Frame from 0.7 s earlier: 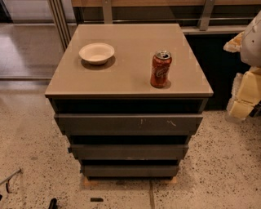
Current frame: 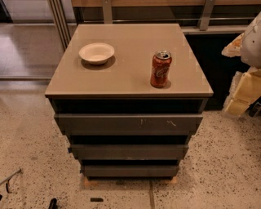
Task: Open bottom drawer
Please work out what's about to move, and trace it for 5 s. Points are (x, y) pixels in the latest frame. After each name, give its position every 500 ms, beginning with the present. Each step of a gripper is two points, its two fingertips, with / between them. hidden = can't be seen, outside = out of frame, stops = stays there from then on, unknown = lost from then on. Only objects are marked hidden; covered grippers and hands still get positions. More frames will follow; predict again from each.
robot gripper: (222, 53)/(228, 116) (200, 97)/(201, 122) (182, 126)/(183, 135) (172, 142)/(173, 146) (171, 145)/(172, 149) (164, 155)/(165, 158) (159, 160)/(160, 163) (157, 166)/(157, 170) (155, 171)/(156, 174) (152, 180)/(153, 183) (152, 181)/(152, 189)

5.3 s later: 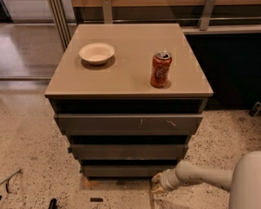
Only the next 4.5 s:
grey drawer: (130, 170) (130, 170) (130, 170) (130, 170) (130, 170) (130, 170) (130, 170) (130, 171) (130, 174) (130, 178)
robot gripper: (152, 180)/(153, 192) (153, 172)/(153, 196) (154, 164)/(153, 200) (150, 161)/(149, 196) (148, 161)/(147, 194) (147, 161)/(146, 193) (148, 162)/(146, 195) (148, 165)/(147, 198) (149, 169)/(148, 201) (151, 175)/(153, 207)

